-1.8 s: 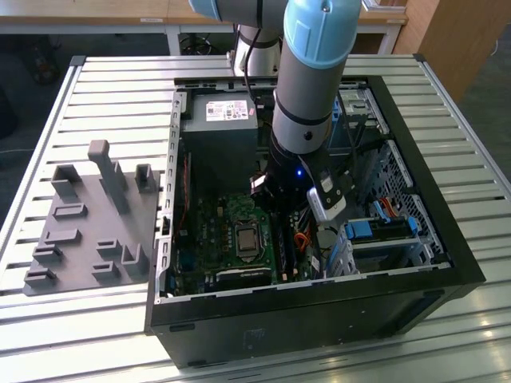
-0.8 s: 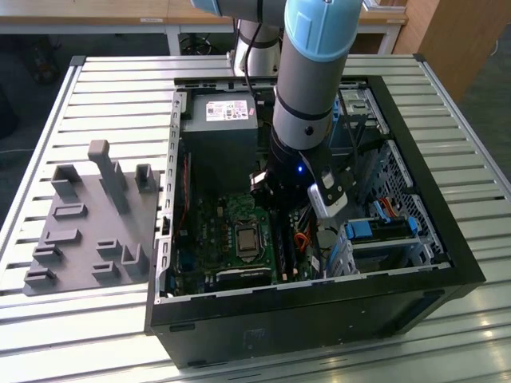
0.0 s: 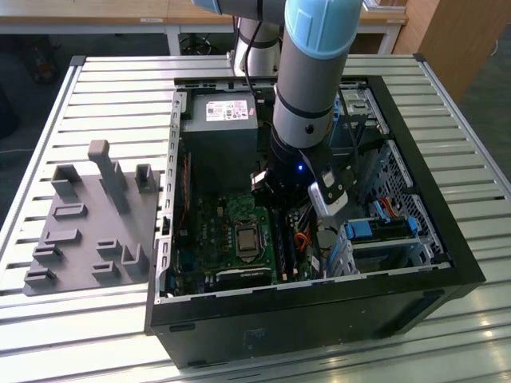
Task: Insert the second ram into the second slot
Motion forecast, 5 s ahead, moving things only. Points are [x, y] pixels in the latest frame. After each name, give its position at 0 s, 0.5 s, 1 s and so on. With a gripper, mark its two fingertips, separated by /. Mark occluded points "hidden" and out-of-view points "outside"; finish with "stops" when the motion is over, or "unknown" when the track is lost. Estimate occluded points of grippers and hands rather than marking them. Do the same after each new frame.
black robot gripper: [282, 217]/[287, 216] [282, 217]/[287, 216] [282, 218]/[287, 218] [282, 219]/[287, 218] [282, 219]/[287, 219] [281, 218]/[287, 217] [281, 218]/[287, 217] [281, 221]/[287, 220] [282, 224]/[287, 223] [282, 227]/[287, 227] [282, 230]/[287, 229]

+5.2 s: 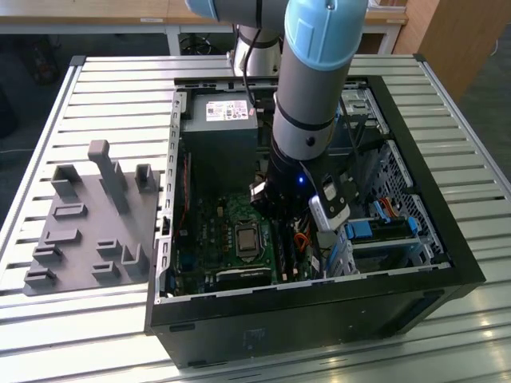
black robot gripper: [282, 231]/[287, 230] [283, 243]/[289, 242] [284, 251]/[290, 251] stops

